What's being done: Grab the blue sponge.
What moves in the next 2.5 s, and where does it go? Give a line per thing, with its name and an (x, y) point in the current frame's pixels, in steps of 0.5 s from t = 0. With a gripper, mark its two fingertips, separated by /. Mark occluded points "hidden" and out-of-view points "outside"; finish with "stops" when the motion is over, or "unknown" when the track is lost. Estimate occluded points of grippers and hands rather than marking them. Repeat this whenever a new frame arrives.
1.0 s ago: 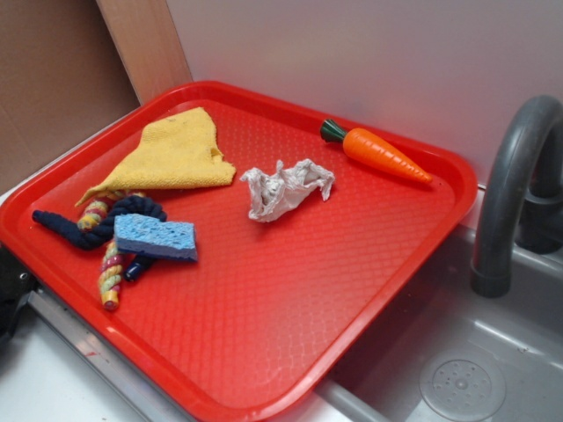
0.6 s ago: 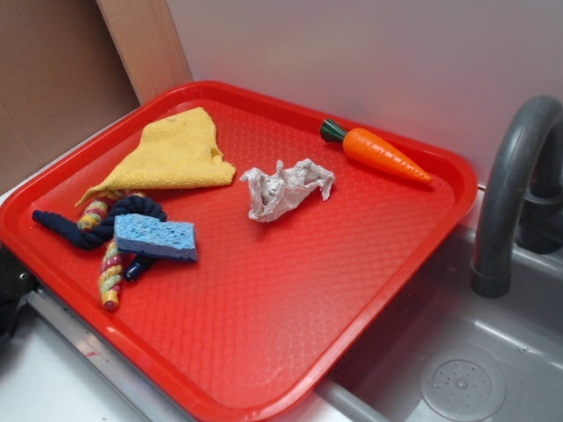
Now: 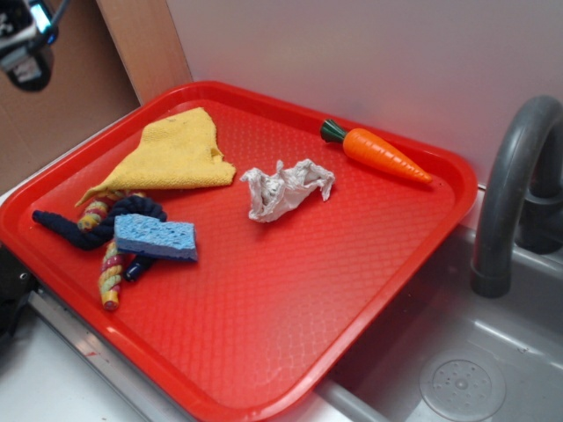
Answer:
blue sponge: (156, 237) (156, 237) (156, 237) (148, 233) (111, 212) (51, 97)
robot's right gripper: (55, 50)/(50, 83) (107, 143)/(82, 191) (151, 214)/(131, 264) (159, 245)/(148, 287) (116, 217)/(116, 251) (21, 86)/(40, 105)

